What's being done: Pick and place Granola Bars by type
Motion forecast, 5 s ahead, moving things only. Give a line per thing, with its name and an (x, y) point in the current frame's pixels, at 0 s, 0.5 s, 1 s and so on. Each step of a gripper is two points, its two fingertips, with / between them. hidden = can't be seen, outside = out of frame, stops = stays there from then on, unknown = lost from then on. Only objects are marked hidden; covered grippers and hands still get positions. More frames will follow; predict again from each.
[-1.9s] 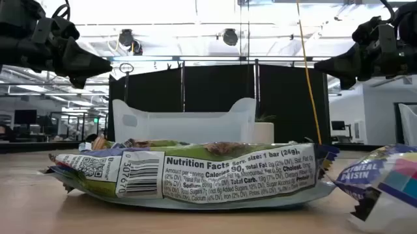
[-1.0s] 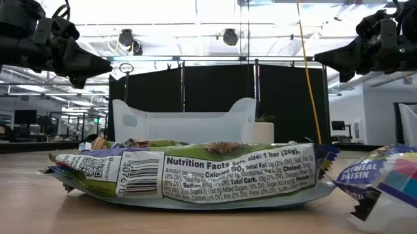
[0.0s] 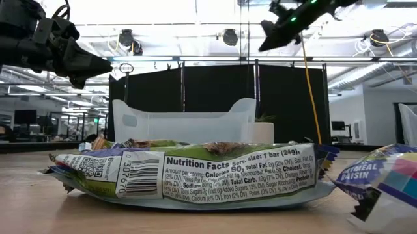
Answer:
robot's right gripper: (261, 49)/(261, 49) (235, 84)/(235, 84) (237, 117)/(237, 117) (237, 124)/(238, 125) (236, 139)/(239, 138) (238, 140)/(241, 138) stops

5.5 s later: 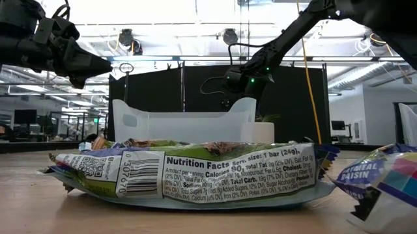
blue and pink granola bar: hidden hidden hidden hidden hidden hidden hidden hidden (230, 74) (248, 72) (278, 72)
robot's right gripper: (241, 143)/(242, 143) (240, 141)/(240, 141) (233, 133)/(233, 132) (233, 140)/(234, 137) (238, 145)/(239, 142) (238, 145)/(238, 145) (233, 136)/(233, 136) (231, 121)/(231, 121) (229, 83)/(229, 83) (249, 66)/(249, 66) (280, 64)/(280, 64)

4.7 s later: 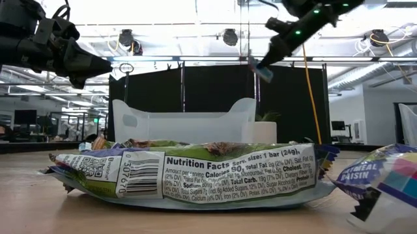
blue and pink granola bar: (261, 70) (290, 73) (306, 80) (296, 58) (303, 33) (309, 19) (317, 7) (338, 4) (361, 8) (382, 6) (413, 7)
robot's right gripper: (261, 64)/(261, 64) (291, 66)/(291, 66) (305, 75)/(305, 75) (297, 51)/(297, 51) (307, 26)/(307, 26) (313, 12)/(313, 12) outside outside (366, 6)/(366, 6) outside outside

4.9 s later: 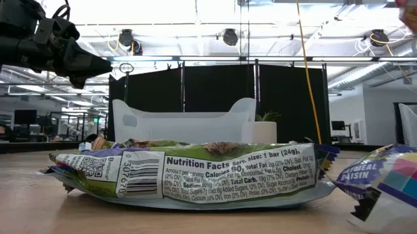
robot's right gripper: outside outside outside outside outside (308, 63)/(308, 66) (259, 98)/(259, 100) (251, 128)/(251, 128) (249, 141)/(249, 140) (259, 146)/(259, 144) (259, 145)/(259, 145)

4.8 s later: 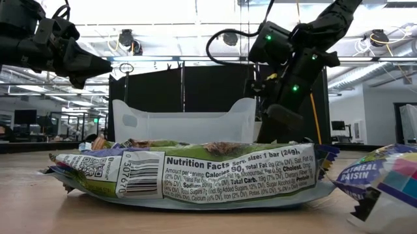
blue and pink granola bar: hidden hidden hidden hidden (208, 81) (218, 43) (256, 20) (268, 31) (279, 41) (290, 35) (296, 26)
robot's right gripper: (259, 145)/(259, 145) (259, 144)/(259, 144) (254, 114)/(254, 114) (249, 101)/(249, 101) (229, 73)/(229, 73) (245, 44)/(245, 44) (285, 19)/(285, 19) (304, 22)/(304, 22) (303, 38)/(303, 38) (308, 39)/(308, 39) (322, 21)/(322, 21)

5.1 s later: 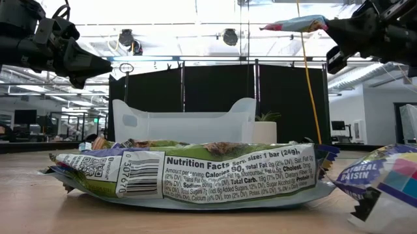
blue and pink granola bar: (296, 25) (298, 8) (313, 29) (349, 36) (405, 41) hidden hidden hidden hidden hidden hidden
robot's right gripper: (323, 23)/(323, 23) (325, 4)/(325, 4) (319, 2)/(319, 2) (394, 2)/(394, 2) outside outside outside outside outside outside outside

